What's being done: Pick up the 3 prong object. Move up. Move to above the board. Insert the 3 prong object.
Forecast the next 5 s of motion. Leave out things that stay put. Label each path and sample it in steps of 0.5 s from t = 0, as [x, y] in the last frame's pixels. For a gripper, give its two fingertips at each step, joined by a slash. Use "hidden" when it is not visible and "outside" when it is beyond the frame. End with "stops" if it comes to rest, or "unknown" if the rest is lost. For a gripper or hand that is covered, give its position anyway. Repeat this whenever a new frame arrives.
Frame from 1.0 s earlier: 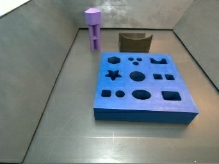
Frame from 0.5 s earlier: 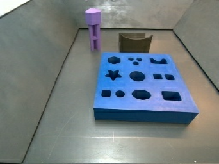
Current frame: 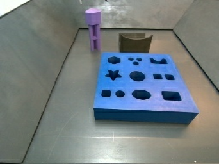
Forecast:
purple three-prong object: [94, 28] [94, 28] [94, 28] [94, 28] [97, 27] [99, 27] [99, 24] [99, 18] [97, 10] [96, 2] [95, 0]
gripper: [106, 1]/[84, 4] [104, 5]/[83, 9] [108, 10]/[87, 14] [107, 17]/[87, 21] [103, 20]/[91, 23] [103, 20]/[94, 22] [103, 20]/[94, 22] [103, 8]/[93, 9] outside outside outside

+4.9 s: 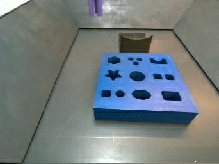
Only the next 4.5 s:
purple three-prong object: [94, 0] [97, 0] [104, 0] [117, 2] [131, 3] [140, 14] [141, 25] [138, 32] [137, 37] [137, 48]
gripper: outside outside outside outside outside [150, 3]/[136, 0] [149, 18]/[138, 14] [145, 26]/[134, 22] [143, 31]/[133, 27] [142, 46]/[133, 41]

